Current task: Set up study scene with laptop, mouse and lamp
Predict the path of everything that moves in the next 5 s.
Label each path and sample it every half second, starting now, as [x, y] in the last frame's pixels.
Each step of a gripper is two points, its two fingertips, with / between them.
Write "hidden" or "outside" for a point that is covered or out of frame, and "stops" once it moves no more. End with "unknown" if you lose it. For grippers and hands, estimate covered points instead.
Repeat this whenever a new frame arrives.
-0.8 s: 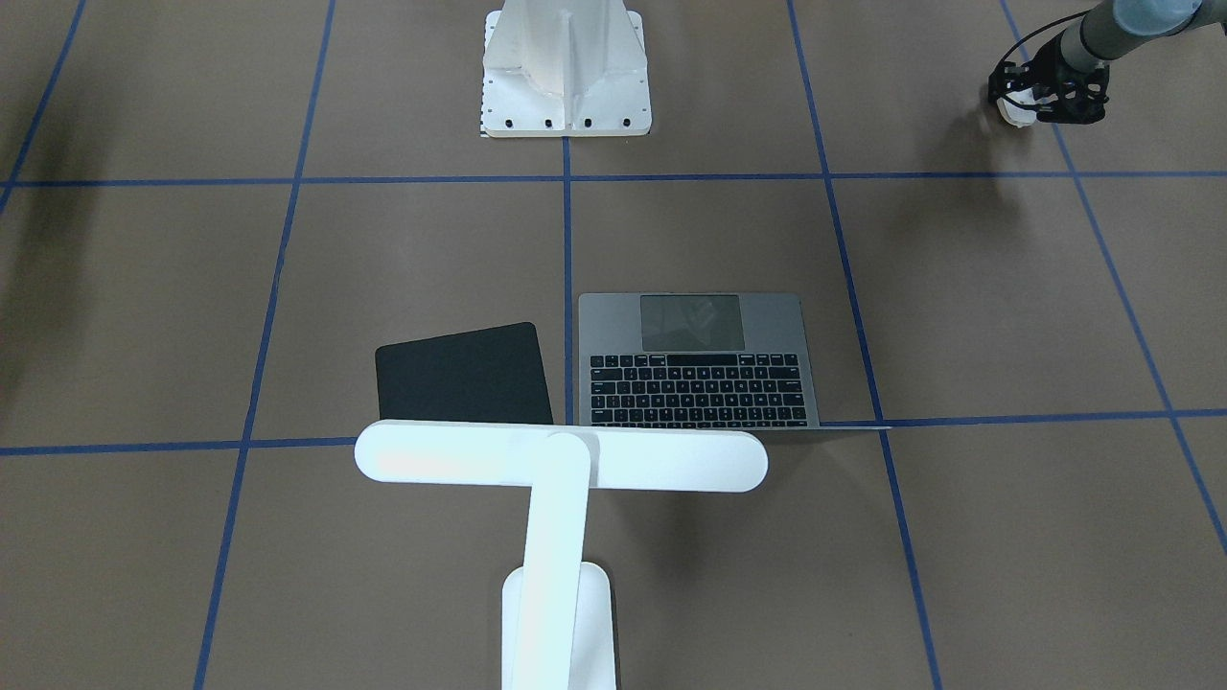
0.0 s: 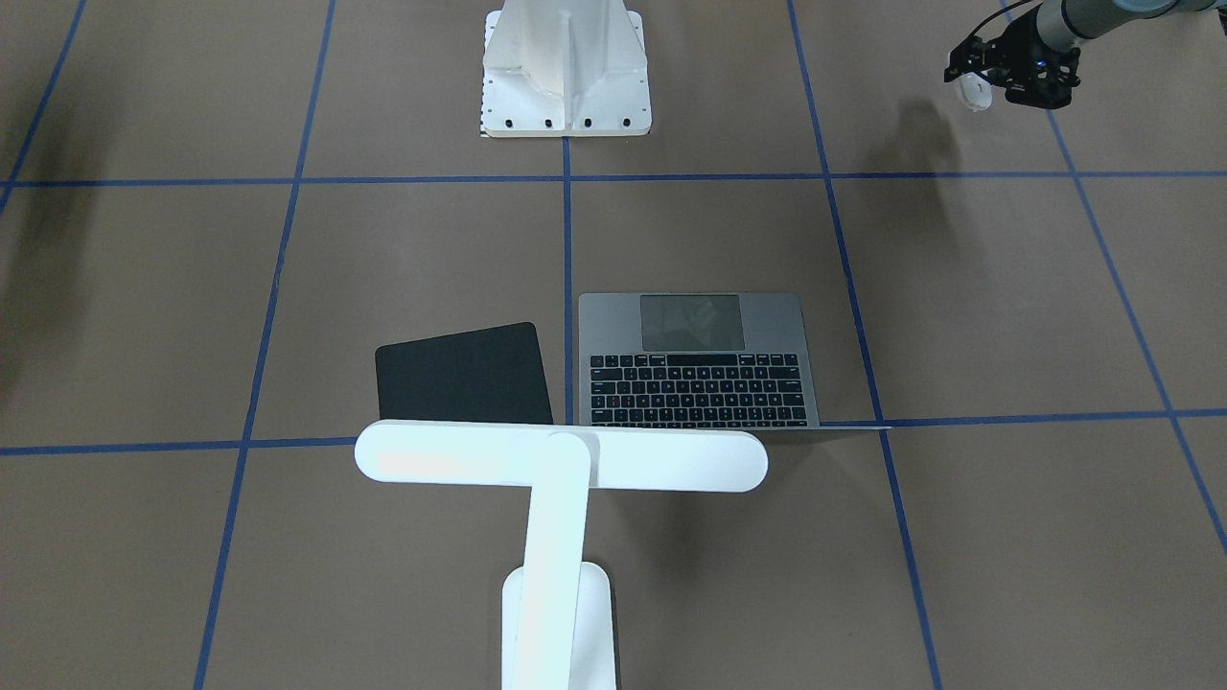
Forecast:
white computer mouse: [978, 88] [906, 122] [831, 157] [720, 196] [641, 256] [561, 316] [505, 363] [507, 378] stops
robot's left gripper: [976, 84]/[944, 78] [919, 108]/[886, 104] [841, 148]/[805, 146] [736, 187]/[695, 187] [625, 248]/[581, 250] [541, 302]/[495, 306] [524, 352]/[478, 356] [526, 368]/[477, 373] [531, 363]/[460, 369] [557, 343]/[486, 344] [702, 289]/[631, 279]

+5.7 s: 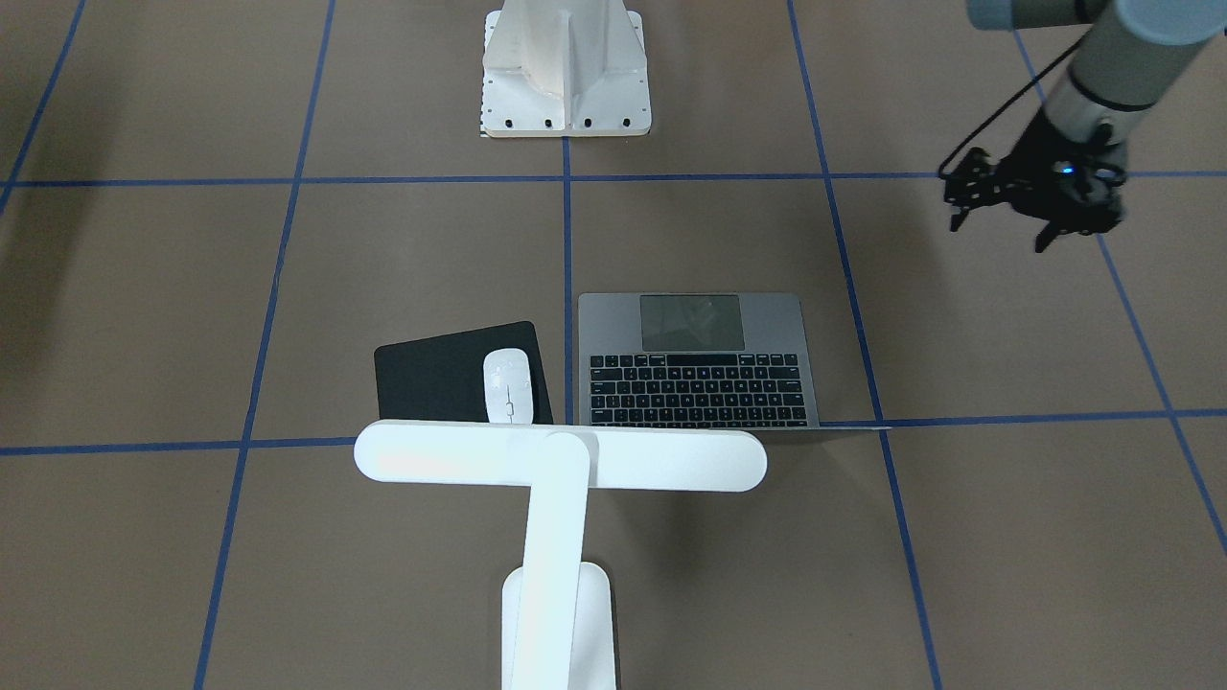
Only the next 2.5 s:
robot's left gripper: [1020, 249]/[943, 229] outside/[1172, 193] outside stops

